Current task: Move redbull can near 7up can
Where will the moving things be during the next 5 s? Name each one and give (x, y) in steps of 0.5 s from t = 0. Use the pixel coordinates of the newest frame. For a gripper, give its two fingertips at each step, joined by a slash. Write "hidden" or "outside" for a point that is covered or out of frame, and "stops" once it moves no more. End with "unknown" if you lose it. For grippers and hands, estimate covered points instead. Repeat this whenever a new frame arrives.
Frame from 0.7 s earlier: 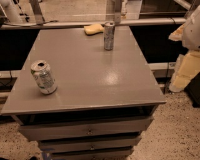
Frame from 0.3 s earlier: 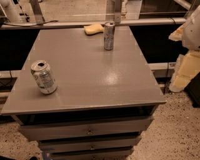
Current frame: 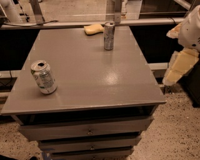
slim silver and blue Red Bull can: (109, 36) (109, 36) (109, 36) (109, 36) (109, 36) (109, 36) (109, 36) (110, 34) (111, 32) (108, 33) (99, 36)
robot gripper: (166, 83)/(167, 35) (148, 68)/(157, 29) (133, 57)/(147, 27) (120, 51)/(137, 28) (107, 47)/(126, 29) (105, 43)/(119, 29) (103, 40)/(112, 30) (103, 35)/(108, 29) (103, 33)/(107, 28) (101, 33)/(105, 28) (91, 37)/(96, 31)

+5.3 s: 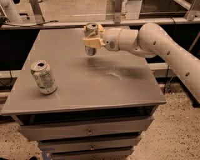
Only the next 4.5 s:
slim silver and blue Red Bull can: (91, 39) (80, 46) (75, 56) (71, 65) (67, 71) (65, 75) (65, 77) stops
robot gripper: (83, 41)/(88, 34) (71, 48)/(76, 41) (65, 59)/(70, 51) (62, 69)/(67, 60) (58, 75)/(63, 65) (55, 79)/(61, 70) (55, 82)/(61, 68) (57, 87)/(63, 64) (63, 92)/(69, 55) (86, 75)/(93, 41)

